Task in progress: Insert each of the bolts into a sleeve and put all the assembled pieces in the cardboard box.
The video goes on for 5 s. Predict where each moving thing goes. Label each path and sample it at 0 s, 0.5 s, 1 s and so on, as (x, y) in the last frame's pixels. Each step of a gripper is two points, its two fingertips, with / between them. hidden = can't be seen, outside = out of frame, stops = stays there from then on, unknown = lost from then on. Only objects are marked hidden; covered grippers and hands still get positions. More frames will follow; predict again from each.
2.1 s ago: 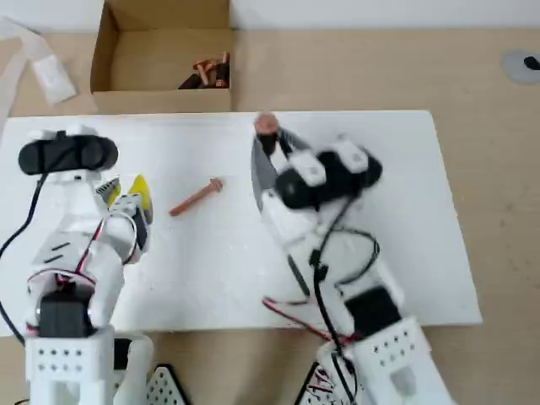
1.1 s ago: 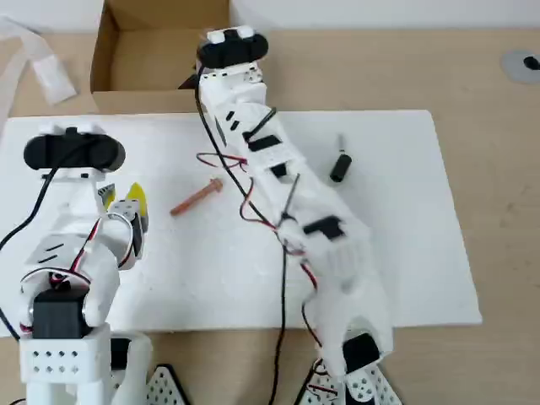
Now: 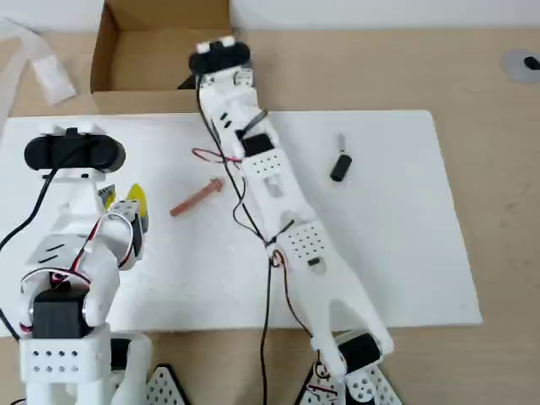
copper bolt: (197, 197) (197, 197) (197, 197) (197, 197) (197, 197) (198, 197) (187, 187) (168, 172) (162, 172) (160, 172) (159, 175)
left gripper: (115, 186)/(136, 183) (120, 192)/(141, 191) (171, 190)/(189, 201) (195, 179)/(215, 188) (200, 181)/(217, 188) (200, 185)/(213, 191) (188, 177)/(199, 183) (167, 162)/(179, 167) (162, 162)/(174, 167) (160, 162)/(172, 167) (159, 166)/(171, 171)
right gripper: (201, 66)/(237, 52) (197, 57)/(238, 46) (317, 69)/(359, 66) (397, 75)/(436, 81) (405, 80)/(443, 89) (394, 86)/(432, 94) (363, 109)/(401, 114) (324, 145)/(365, 144) (323, 159)/(363, 157) (324, 167)/(357, 164) (324, 167)/(353, 166)

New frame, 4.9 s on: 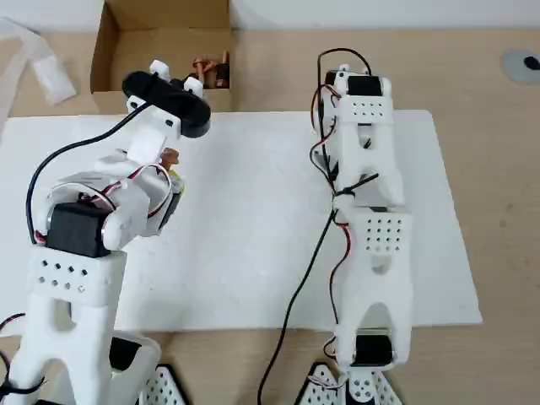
copper bolt: (160, 175) (154, 178) (146, 183) (107, 192) (86, 172) (132, 156) (172, 160) (189, 159) (206, 155) (212, 156) (212, 161)
black sleeve: (338, 169) (334, 168) (328, 168) hidden hidden hidden (219, 191) (221, 191) (226, 192) stops
left gripper: (160, 165)/(172, 170) (154, 171)/(166, 175) (145, 176)/(158, 179) (103, 185)/(117, 184) (78, 166)/(93, 160) (119, 150)/(136, 142) (156, 151)/(176, 145) (174, 148)/(194, 145) (192, 142)/(211, 140) (198, 145)/(222, 145) (197, 154)/(228, 157)
right gripper: (324, 167)/(355, 165) (324, 167)/(346, 167) (319, 167)/(337, 167) (289, 167)/(308, 164) (260, 177)/(278, 170) (236, 193)/(253, 185) (216, 197)/(234, 188) (212, 196)/(230, 185) (217, 196)/(231, 183) stops

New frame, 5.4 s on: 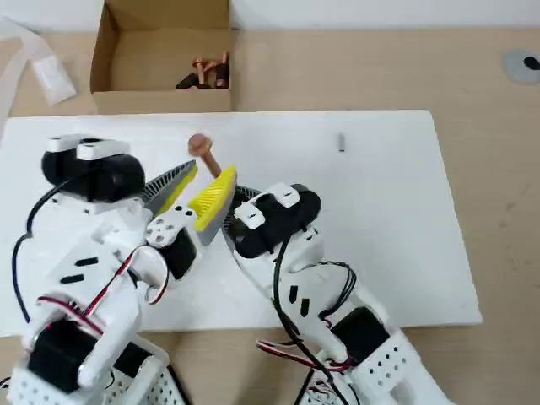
copper bolt: (212, 165) (221, 164) (226, 181) hidden hidden hidden hidden (210, 64) stops
black sleeve: (229, 192) (227, 186) (227, 189) hidden hidden hidden hidden (207, 75) stops
left gripper: (196, 161)/(234, 166) (163, 174)/(205, 179) (161, 173)/(202, 176) (85, 158)/(100, 153) (84, 164)/(97, 159) (86, 171)/(99, 166) (88, 176)/(100, 171) (90, 214)/(99, 211) (106, 227)/(116, 225) (121, 239)/(130, 237) (127, 250)/(137, 248)
right gripper: (221, 198)/(236, 186) (215, 188)/(235, 173) (213, 183)/(236, 170) (197, 68)/(215, 58) (196, 74)/(215, 66) (195, 77)/(217, 70) (194, 74)/(224, 64) (222, 88)/(250, 80) (301, 155)/(320, 150) (328, 220)/(343, 217) (330, 238)/(343, 236)

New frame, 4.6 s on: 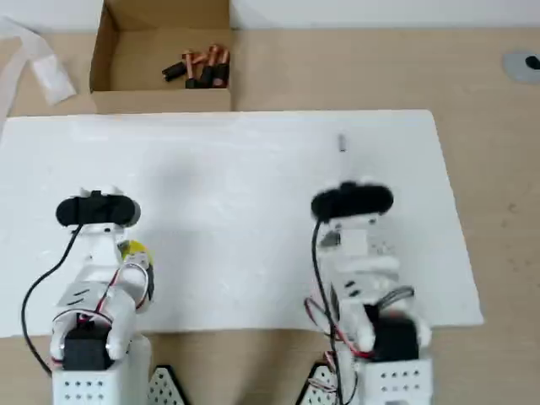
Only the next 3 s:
left gripper: (123, 242)/(132, 240) (128, 252)/(138, 250) (130, 256)/(140, 254) stops
right gripper: (331, 232)/(344, 230) (330, 240)/(342, 237) stops

